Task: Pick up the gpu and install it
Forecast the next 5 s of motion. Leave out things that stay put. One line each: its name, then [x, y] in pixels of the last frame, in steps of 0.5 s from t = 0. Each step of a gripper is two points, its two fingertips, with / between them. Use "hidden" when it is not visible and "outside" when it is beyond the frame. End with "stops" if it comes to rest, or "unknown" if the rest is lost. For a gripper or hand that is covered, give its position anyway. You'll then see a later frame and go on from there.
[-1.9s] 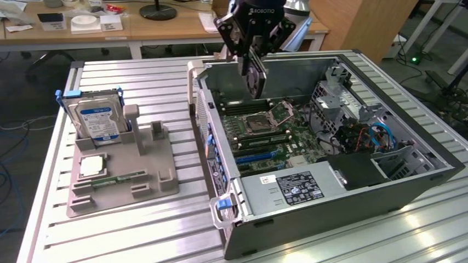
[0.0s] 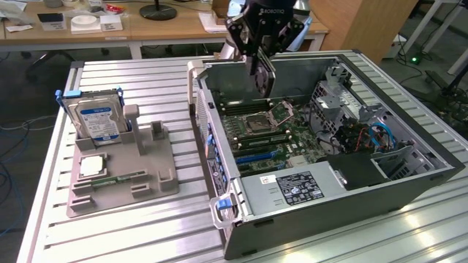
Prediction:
graphics card: [261, 66] [266, 66] [272, 66] [277, 66] [282, 66] [286, 65] [291, 65] [294, 65] stops
gripper: [259, 72]/[250, 73] [264, 72]/[255, 73] [270, 72]/[261, 72] [276, 71]/[267, 72] [281, 71]/[272, 72] [286, 71]/[277, 72] [290, 71]/[281, 72] stops

